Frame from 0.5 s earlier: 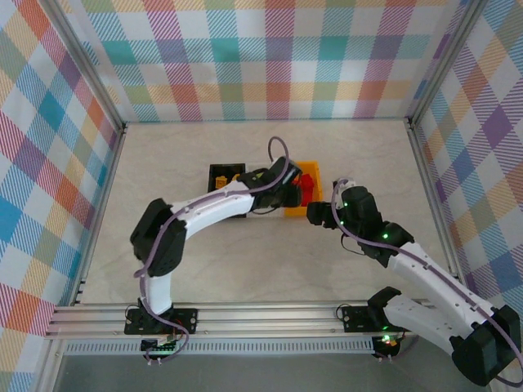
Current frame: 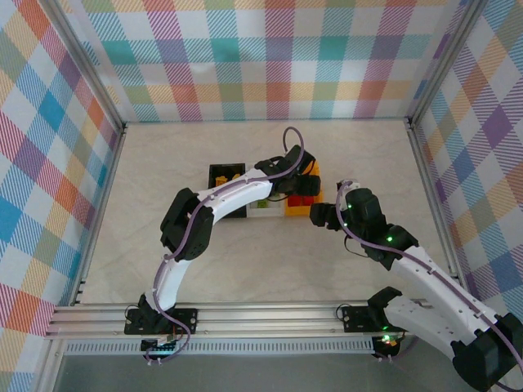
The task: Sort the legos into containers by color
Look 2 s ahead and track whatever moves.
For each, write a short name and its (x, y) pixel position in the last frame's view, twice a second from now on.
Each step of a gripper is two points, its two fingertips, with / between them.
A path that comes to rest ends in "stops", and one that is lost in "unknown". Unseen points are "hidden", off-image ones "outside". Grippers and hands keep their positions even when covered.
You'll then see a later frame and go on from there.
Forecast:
robot's left gripper: (292, 186)/(313, 187) (240, 178)/(270, 177) (147, 194)/(176, 185) (160, 200)/(187, 195) (160, 197)/(187, 192)
robot's right gripper: (314, 207)/(337, 207) (316, 204)/(345, 205) (326, 201)/(356, 204) (342, 190)/(373, 195) (351, 193)/(380, 195)

